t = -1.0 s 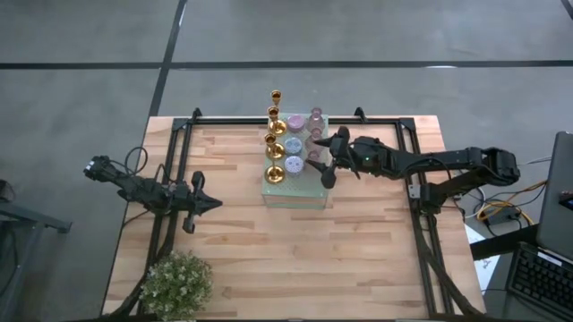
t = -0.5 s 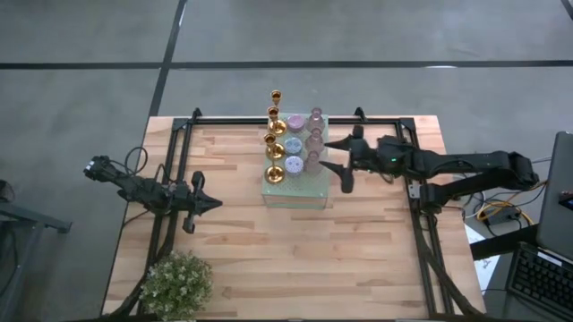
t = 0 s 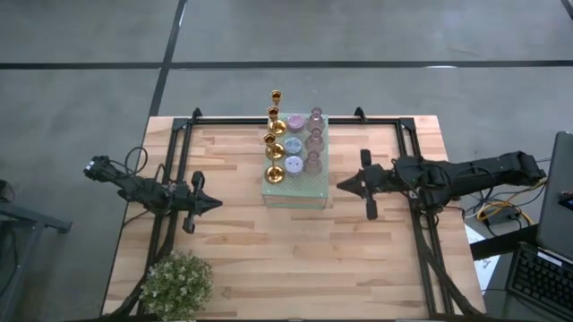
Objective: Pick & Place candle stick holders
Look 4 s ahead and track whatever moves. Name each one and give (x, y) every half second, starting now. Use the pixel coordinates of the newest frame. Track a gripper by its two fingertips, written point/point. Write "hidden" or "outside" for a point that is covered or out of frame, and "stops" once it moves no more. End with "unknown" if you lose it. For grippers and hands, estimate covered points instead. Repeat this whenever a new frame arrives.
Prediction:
robot's right gripper: (335, 184)/(335, 184) (351, 190)/(351, 190) (361, 189)/(361, 189) (360, 192)/(360, 192) stops

